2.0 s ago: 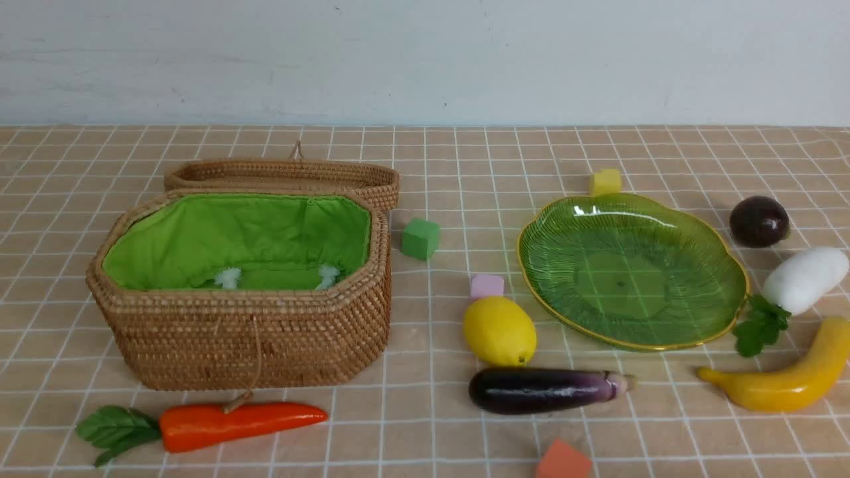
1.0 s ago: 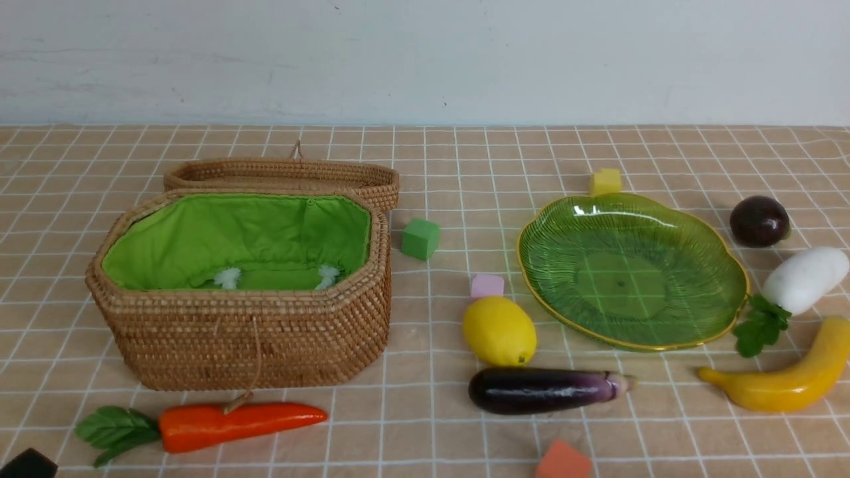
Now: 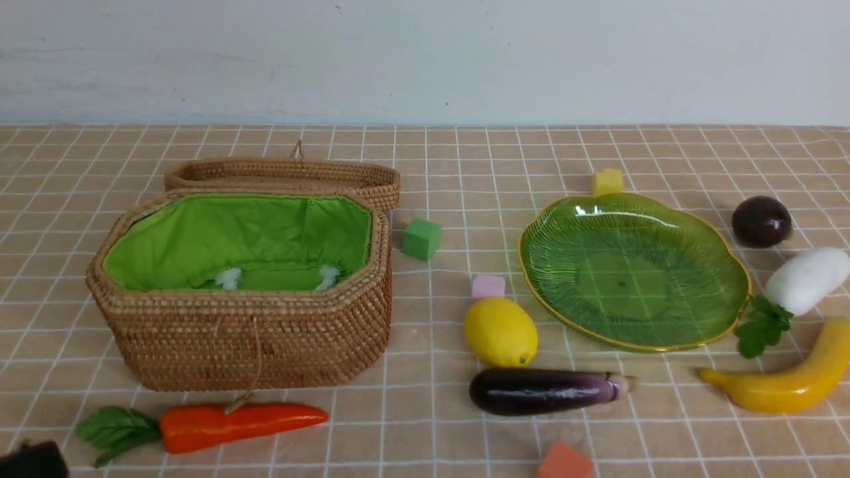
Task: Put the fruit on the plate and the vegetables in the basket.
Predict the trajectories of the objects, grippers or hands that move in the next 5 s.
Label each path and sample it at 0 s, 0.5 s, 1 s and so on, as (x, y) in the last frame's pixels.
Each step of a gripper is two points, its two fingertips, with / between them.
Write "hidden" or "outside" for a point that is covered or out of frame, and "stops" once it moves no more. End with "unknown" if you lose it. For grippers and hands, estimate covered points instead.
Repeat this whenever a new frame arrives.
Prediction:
orange carrot with leaves: (209, 426) (209, 426) (209, 426) (208, 428) (195, 426) (191, 326) (244, 238) (260, 285) stops
robot's left gripper: (31, 452)/(31, 452) (181, 472)/(181, 472) (179, 424)/(184, 445) (202, 401)/(202, 458) (190, 431)/(185, 475) (161, 256)/(169, 308) (220, 195)/(237, 257) (202, 222)/(214, 227) (126, 395)/(126, 395) (66, 448)/(66, 448) (65, 456)/(65, 456)
robot's right gripper: outside outside outside outside outside outside outside (818, 420)/(830, 415) (602, 364)/(611, 353) (531, 416)/(536, 364) (537, 413)/(539, 372)

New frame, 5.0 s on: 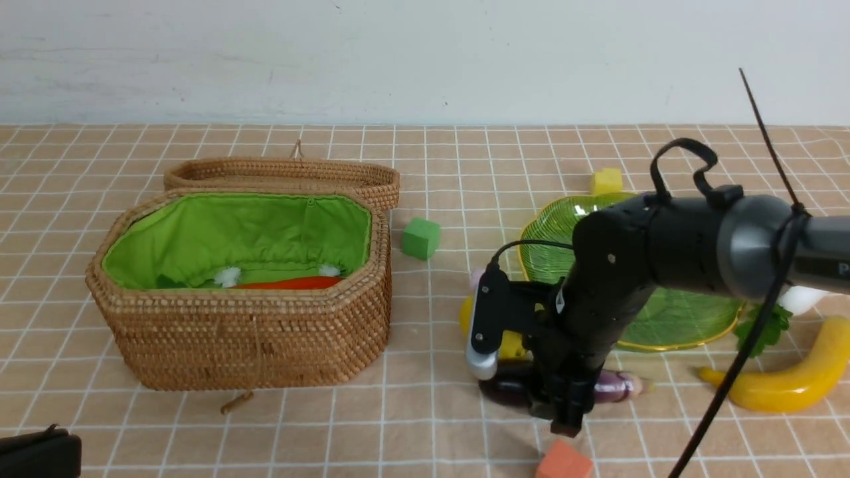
purple eggplant: (559, 385) (353, 187) hidden hidden hidden hidden hidden hidden hidden hidden hidden
yellow lemon: (498, 328) (498, 328) (498, 328) (498, 328) (498, 330) (495, 339) (556, 295) (639, 242) (637, 280) (616, 277) (616, 276)
yellow banana: (792, 377) (792, 377) (792, 377) (792, 377) (792, 377) (792, 377) (792, 377) (792, 377) (792, 377) (797, 383) (822, 412)
robot's left gripper: (65, 456)/(65, 456) (47, 396)/(47, 396) (34, 356)/(34, 356) (35, 357)/(35, 357) (37, 358)/(37, 358) (37, 358)/(37, 358) (26, 332)/(26, 332) (180, 351)/(180, 351) (191, 365)/(191, 365) stops
robot's right gripper: (537, 413)/(539, 372) (350, 233)/(372, 186) (222, 234)/(253, 169) (515, 203)/(546, 183) (470, 312)/(524, 287) (459, 359)/(508, 334) (481, 253)/(533, 235) (596, 242)/(656, 244) (683, 228)/(735, 224) (791, 339)/(848, 367) (808, 390)/(847, 403)

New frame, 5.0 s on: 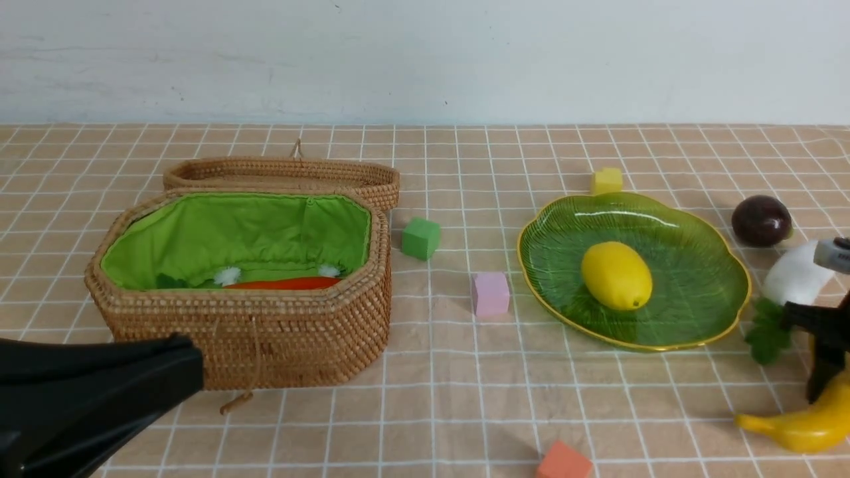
yellow banana: (822, 412) (726, 266) (672, 283) stops
white radish with leaves: (792, 292) (800, 297) (800, 297) (792, 293) (827, 276) (607, 268) (319, 264) (276, 260) stops
dark purple round fruit: (760, 222) hidden (760, 222) (760, 222) (760, 222) hidden hidden (760, 222) (760, 222) (756, 216) (735, 185)
robot's left gripper: (191, 367)/(192, 368) (190, 363)/(190, 364) (188, 358)/(189, 360) (190, 362)/(190, 363) (190, 364)/(191, 365) (94, 249)/(95, 250) (77, 258)/(78, 258) (102, 312)/(103, 313) (154, 392)/(154, 393) (156, 398)/(157, 398) (157, 398)/(158, 398)
robot's right gripper: (808, 390)/(847, 403) (716, 261)/(747, 261) (721, 231)/(789, 235) (770, 263)/(825, 288) (798, 289)/outside (437, 171)/(479, 155) (229, 232)/(268, 180) (503, 101)/(529, 78) (749, 187)/(804, 191) (733, 205)/(790, 211) (740, 211)/(787, 216)

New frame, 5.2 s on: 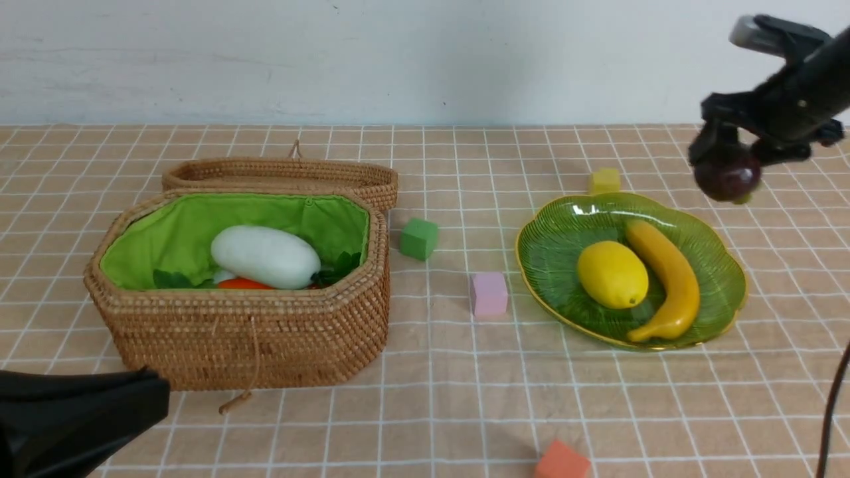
dark purple round fruit: (726, 173) (592, 228) (589, 229) stops
robot's left gripper: (157, 397)/(157, 398) (158, 399)/(158, 399) (66, 320)/(66, 320) (33, 429)/(33, 429) (57, 444)/(58, 444) (59, 446)/(59, 446) (61, 448)/(61, 448) (61, 448)/(62, 448) outside outside outside
robot's right gripper: (689, 156)/(732, 164) (570, 199)/(619, 197) (694, 83)/(713, 82) outside outside outside outside stops

